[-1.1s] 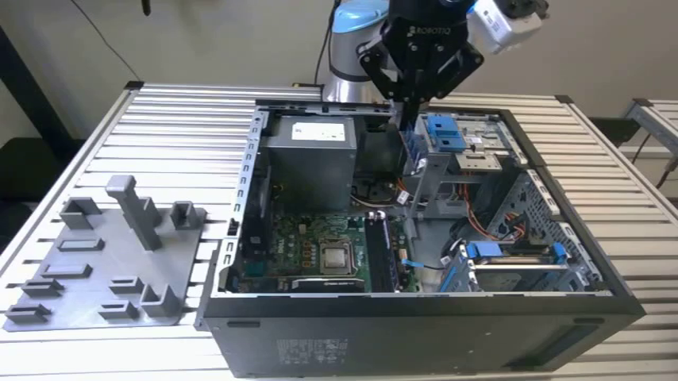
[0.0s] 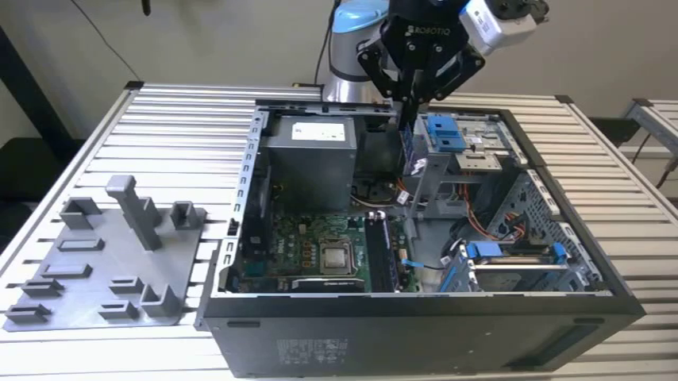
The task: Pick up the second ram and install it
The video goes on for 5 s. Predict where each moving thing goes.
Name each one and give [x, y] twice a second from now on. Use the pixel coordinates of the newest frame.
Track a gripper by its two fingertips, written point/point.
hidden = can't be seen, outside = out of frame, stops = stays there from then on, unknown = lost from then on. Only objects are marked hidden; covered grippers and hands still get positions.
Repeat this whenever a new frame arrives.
blue RAM stick: [406, 132] [406, 134] [406, 135] [406, 137] [406, 141] [406, 144] [407, 146] [407, 147] [407, 147] [406, 152] [405, 156]
gripper: [405, 125]/[402, 125] [405, 125]/[402, 125] [405, 126]/[402, 126] [405, 129]/[402, 129] [406, 134]/[403, 134] [406, 136]/[403, 136] [406, 137]/[403, 137] [407, 138]/[403, 138] [407, 139]/[403, 139] [406, 142]/[403, 142] [405, 147]/[402, 147]

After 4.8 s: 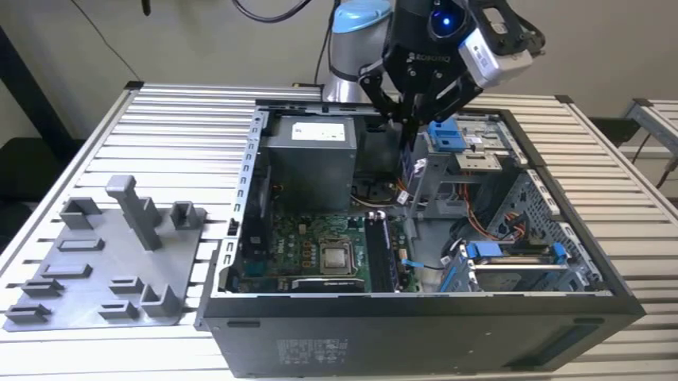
blue RAM stick: [406, 155] [405, 159] [404, 163] [403, 167] [402, 171] [400, 177] [398, 183] [396, 189] [394, 194] [393, 200] [391, 205]
gripper: [405, 145]/[402, 145] [404, 150]/[401, 150] [403, 155]/[400, 155] [402, 157]/[399, 157] [401, 161]/[398, 161] [399, 166]/[396, 166] [398, 171]/[395, 171] [396, 177]/[393, 177] [394, 183]/[392, 183] [393, 188]/[390, 188] [390, 194]/[388, 194]

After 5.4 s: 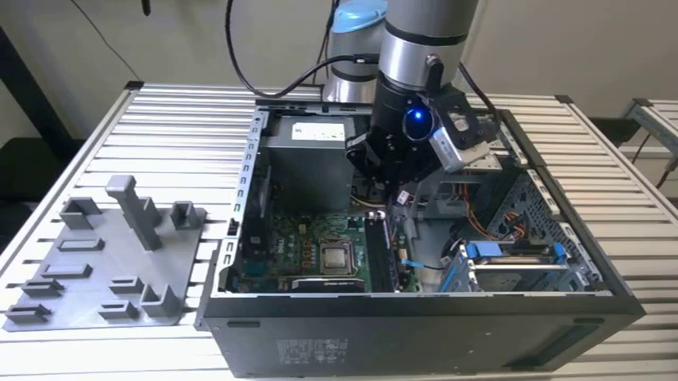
blue RAM stick: [390, 210] [388, 214] [386, 217] [383, 221] [381, 226] [379, 231] [379, 234] [379, 237] [379, 239] stops
gripper: [389, 197]/[386, 197] [388, 202]/[385, 202] [387, 205]/[384, 205] [384, 209]/[381, 209] [380, 213]/[377, 214] [379, 218]/[376, 218] [379, 223]/[376, 223] [379, 226]/[376, 226] [379, 226]/[376, 226] stops

